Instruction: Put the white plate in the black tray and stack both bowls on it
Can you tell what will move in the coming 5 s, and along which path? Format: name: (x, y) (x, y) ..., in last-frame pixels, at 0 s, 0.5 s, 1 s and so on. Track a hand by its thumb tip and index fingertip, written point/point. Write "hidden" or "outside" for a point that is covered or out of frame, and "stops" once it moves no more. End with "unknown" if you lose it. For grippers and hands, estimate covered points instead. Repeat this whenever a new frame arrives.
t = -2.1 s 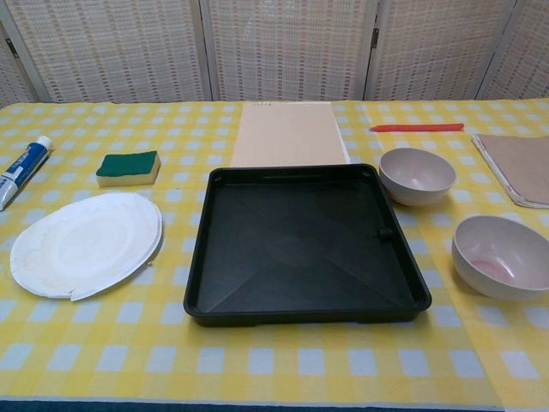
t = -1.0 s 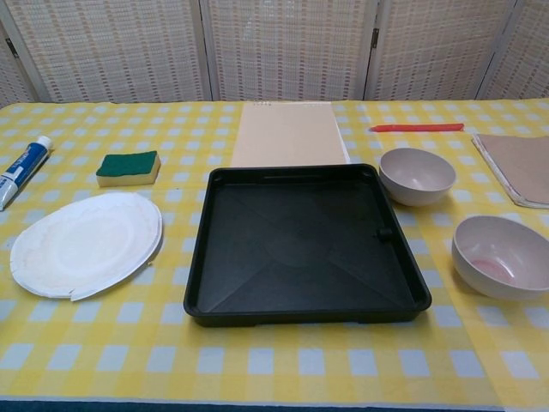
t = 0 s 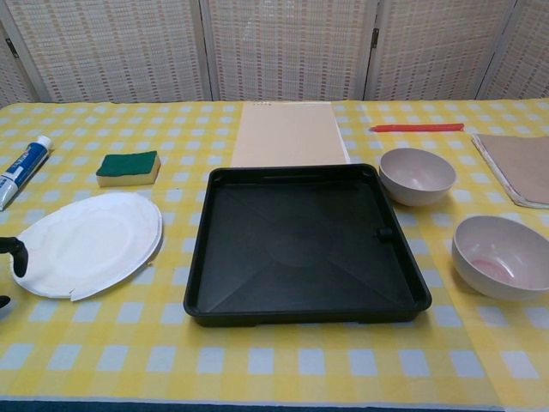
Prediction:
white paper plate: (87, 245) (87, 245) (89, 244) (97, 237) (95, 219) (73, 158) (152, 173) (245, 211) (279, 230) (294, 239) (294, 244)
left robot hand: (9, 300)/(20, 275) (23, 296)/(34, 272) (40, 290)/(46, 269) (55, 278)/(50, 269) (48, 257)/(42, 250) (19, 212)/(10, 203) (99, 221)/(93, 213) (193, 251)/(193, 241) (230, 271)/(235, 257) (256, 273)/(270, 253) (240, 280)/(287, 190)

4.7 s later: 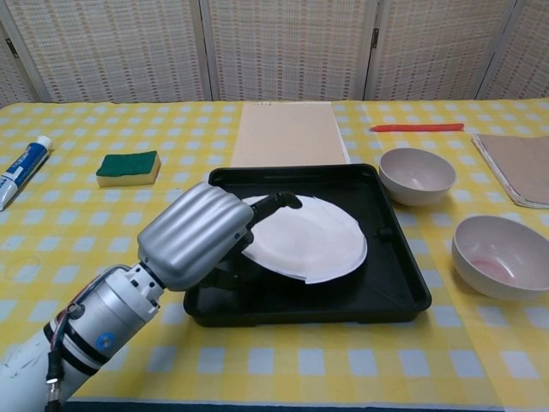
white paper plate: (298, 239) (291, 247) stops
beige bowl with pink stain: (504, 257) (504, 257) (504, 257) (504, 257) (504, 257) (504, 257) (497, 243) (469, 225) (390, 215) (312, 224) (297, 226)
left robot hand: (257, 276)/(300, 206) (228, 283)/(278, 179) (25, 240)/(68, 118) outside outside outside outside outside outside outside outside
right robot hand: outside outside outside outside (547, 279)/(547, 240) (544, 295)/(524, 278) (540, 279)/(531, 266) (514, 257)/(511, 248) (432, 242)/(429, 234) (347, 245)/(344, 238) (334, 243)/(304, 211)

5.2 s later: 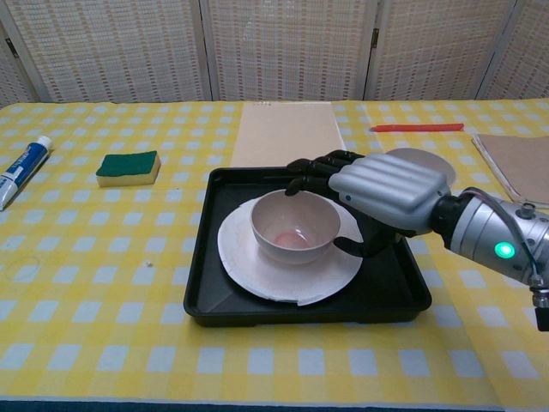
plain beige bowl: (417, 176) (417, 176) (417, 176) (417, 176) (417, 176) (414, 169) (401, 165) (347, 167) (309, 194) (292, 204) (288, 210)
right robot hand: (335, 241)/(287, 193) (374, 214)/(323, 145) (431, 192)/(392, 137) (465, 189)/(447, 171) (449, 205)/(436, 188) (424, 203)/(423, 185) (420, 196)/(419, 180) (371, 200)/(370, 189) (336, 224)/(332, 212) (320, 235)/(316, 222) (324, 233)/(317, 225)

